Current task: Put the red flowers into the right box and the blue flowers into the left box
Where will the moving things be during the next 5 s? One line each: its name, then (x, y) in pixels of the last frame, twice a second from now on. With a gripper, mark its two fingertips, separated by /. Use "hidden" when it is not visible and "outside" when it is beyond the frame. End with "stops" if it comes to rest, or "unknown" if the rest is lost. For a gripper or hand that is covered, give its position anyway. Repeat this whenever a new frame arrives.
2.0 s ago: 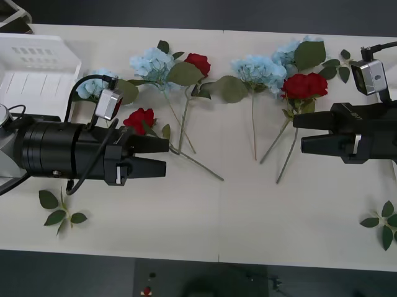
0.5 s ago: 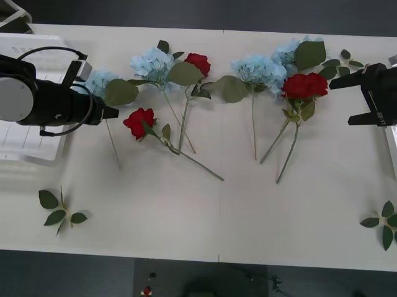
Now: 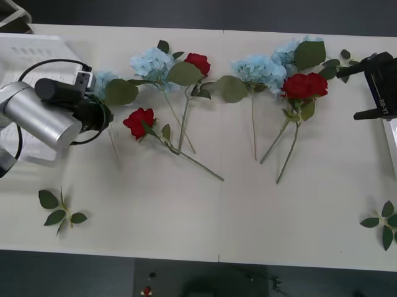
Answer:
blue hydrangea: (107, 105) (107, 105) (109, 104) (91, 65) (39, 29) (13, 57) (13, 91) (10, 95) (9, 94) stops
red rose: (161, 138) (171, 140) stops
red rose: (296, 115) (296, 115) (296, 115) (296, 115) (296, 115) (295, 115) (297, 113) (314, 102) (350, 82) (386, 68) hidden
robot's left gripper: (110, 117)/(83, 113) (134, 125)/(109, 122) (126, 129)/(116, 128) (110, 99)/(109, 99) (27, 57)/(27, 57) outside outside (90, 86)/(57, 83) (146, 80)/(115, 77) (164, 91)/(134, 85) (172, 91)/(143, 85)
robot's right gripper: (340, 76)/(355, 114) (323, 88)/(338, 123) (315, 106)/(343, 126) (300, 113)/(330, 124) (292, 116)/(321, 127) (286, 128)/(306, 135) (296, 130)/(296, 131) (308, 118)/(309, 118) (336, 101)/(336, 102) outside outside

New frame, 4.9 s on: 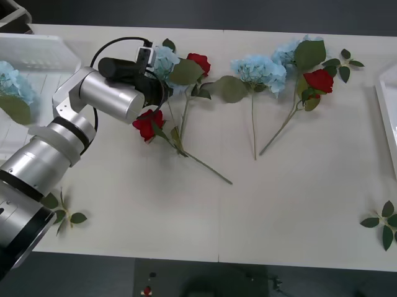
blue hydrangea: (166, 86) (170, 85) (171, 87) (121, 40) (74, 45) (55, 46) hidden hidden hidden hidden hidden
red rose: (171, 140) (171, 140) (158, 138) (114, 114) (89, 166) (83, 179) stops
red rose: (303, 103) (303, 103) (303, 103) (303, 103) (303, 103) (303, 103) (303, 103) (306, 107) (309, 111) (313, 108) (362, 90)
robot's left gripper: (170, 90)/(142, 85) (174, 97)/(154, 91) (165, 98)/(165, 98) (116, 46)/(116, 46) (57, 45)/(57, 45) (61, 58)/(60, 58) outside outside (8, 82)/outside (78, 83)/(43, 76) (104, 122)/(73, 113)
robot's right gripper: outside outside outside (384, 94)/outside (346, 91)/(375, 106) (332, 94)/(362, 108) (305, 86)/(331, 104) (303, 96)/(321, 108) (311, 105)/(311, 105) (314, 103)/(315, 104) (366, 77)/(366, 77)

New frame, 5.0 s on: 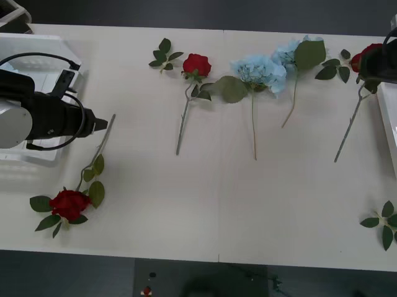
red rose: (82, 179) (82, 179) (82, 179) (82, 179) (82, 179) (82, 179) (82, 179) (82, 179) (82, 179) (79, 182) (71, 188)
blue hydrangea: (298, 69) (298, 69) (298, 69) (298, 69) (298, 69) (298, 69) (298, 69) (298, 69) (298, 69) (302, 70) (311, 72)
green leaf sprig: (57, 215) (57, 215) (57, 215) (57, 215) (57, 215) (57, 215) (57, 215) (57, 215) (57, 215) (54, 217) (47, 224)
robot's left gripper: (104, 122)/(73, 113) (97, 121)/(67, 112) (119, 98)/(102, 127) (122, 93)/(118, 135) (140, 105)/(128, 145) (95, 103)/(91, 142) (34, 144)/(28, 180) (51, 145)/(59, 180) (65, 140)/(78, 172) (70, 159)/(81, 190) (68, 169)/(77, 200)
robot's right gripper: (366, 77)/(366, 77) outside outside outside outside (391, 86)/outside (311, 84)/(340, 99) (293, 74)/(320, 89) (285, 80)/(312, 91) (287, 87)/(314, 98) (298, 95)/(308, 99)

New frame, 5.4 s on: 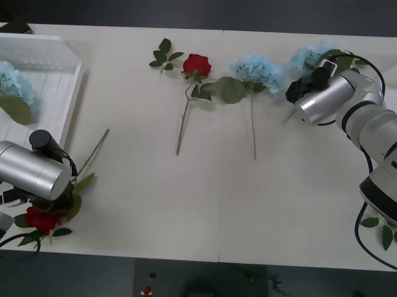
red rose: (64, 193) (65, 189) (63, 166) (90, 150) (117, 134) (144, 118) (175, 94) (192, 90) (236, 89) (256, 94) (283, 102)
blue hydrangea: (318, 74) (313, 83) (335, 97) (333, 113) (332, 129) (330, 145) stops
robot's left gripper: (63, 183)/(66, 201) (64, 192)/(65, 193) (60, 171)/(60, 171) (51, 130)/(50, 130) (126, 118)/(125, 118) (148, 113)/(148, 113) (178, 87)/(178, 87) (196, 87)/(196, 87) (250, 76)/(250, 76) (263, 78)/(263, 78) (300, 92)/(299, 91)
robot's right gripper: (302, 97)/(302, 97) (299, 107)/(299, 107) (327, 122)/(327, 122) (336, 152)/(336, 152) (331, 162)/(345, 162) (315, 153)/(347, 156) (329, 133)/(354, 135) (358, 140)/(366, 128) (347, 175)/(345, 150) (318, 176)/(316, 152) (275, 170)/(274, 147)

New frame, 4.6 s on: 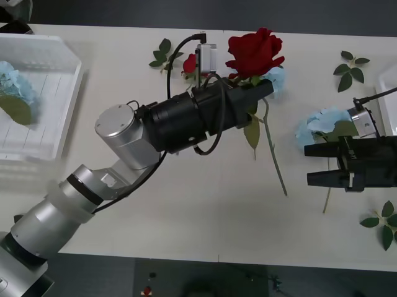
red rose: (259, 96) (288, 104) (292, 110) (288, 110) (318, 95) hidden hidden hidden (395, 93) stops
red rose: (194, 94) (194, 94) (194, 94) (194, 94) (194, 94) (194, 94) (194, 94) (194, 94) (195, 94) (196, 100) (175, 128)
robot's left gripper: (270, 83)/(270, 83) (301, 93)/(301, 93) (306, 100)/(306, 100) (298, 102)/(280, 94) (214, 100)/(202, 93) (157, 71)/(148, 71) (189, 84)/(173, 81) (196, 104)/(179, 96) (194, 118)/(179, 110) (183, 121)/(183, 121) (155, 152)/(154, 152)
robot's right gripper: (308, 177)/(305, 152) (271, 169)/(271, 148) (270, 161)/(269, 155) (270, 158)/(270, 157) (290, 142)/(290, 142) outside outside outside outside (364, 107)/(391, 119) (327, 140)/(353, 139)

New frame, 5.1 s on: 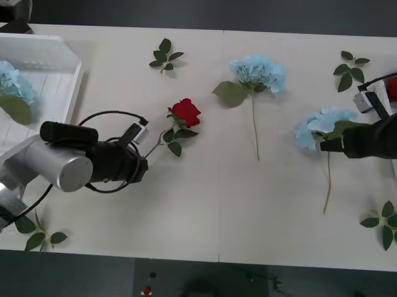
red rose: (171, 133) (150, 147) (150, 147) (151, 148) (164, 135) (168, 96) (188, 64) (239, 65) (284, 81) (294, 95) (297, 100)
robot's left gripper: (147, 160)/(147, 160) (135, 171)/(121, 160) (158, 139)/(134, 127) (163, 142)/(149, 134) (165, 136)/(164, 136) (179, 86)/(179, 86) (186, 43)/(186, 43) (243, 41)/(243, 41) (291, 69)/(291, 69) (302, 87)/(302, 87) (303, 87)/(300, 86)
robot's right gripper: (324, 145)/(349, 141) (321, 164)/(348, 157) (315, 166)/(341, 163) (313, 164)/(339, 163) (314, 153)/(337, 159) (350, 130)/(359, 132) (357, 118)/(349, 108) (308, 141)/(309, 126) (272, 150)/(272, 140) (256, 144)/(257, 138) (257, 141)/(257, 141)

